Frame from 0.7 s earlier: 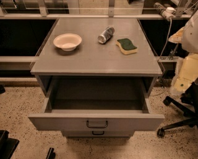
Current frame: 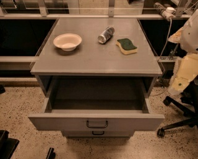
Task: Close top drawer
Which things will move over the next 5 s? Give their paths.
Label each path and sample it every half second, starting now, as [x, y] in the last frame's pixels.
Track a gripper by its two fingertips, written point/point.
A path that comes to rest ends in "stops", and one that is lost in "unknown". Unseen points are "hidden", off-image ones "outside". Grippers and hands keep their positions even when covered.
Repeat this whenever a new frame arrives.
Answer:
gray drawer with black handle: [97, 104] [97, 104] [97, 104] [97, 104] [97, 104] [97, 104] [97, 103] [97, 101] [97, 99] [97, 98] [97, 94]
robot gripper: [169, 40]/[172, 92] [164, 60]/[170, 112] [158, 80]/[163, 126] [152, 97]/[154, 130] [151, 108]/[152, 117] [152, 125]/[152, 129] [150, 128]/[150, 131] [146, 125]/[146, 128] [142, 122]/[143, 125] [140, 119]/[141, 122] [139, 112]/[139, 115]

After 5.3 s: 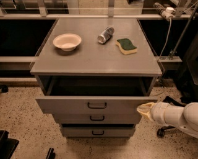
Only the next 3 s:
gray drawer with black handle: [97, 92] [97, 90] [97, 87] stops
robot gripper: [137, 108]/[137, 110] [136, 105]/[136, 107] [130, 100]/[130, 102] [129, 99]/[129, 101] [128, 98]/[128, 100] [135, 97]/[135, 99] [147, 95]/[147, 97]

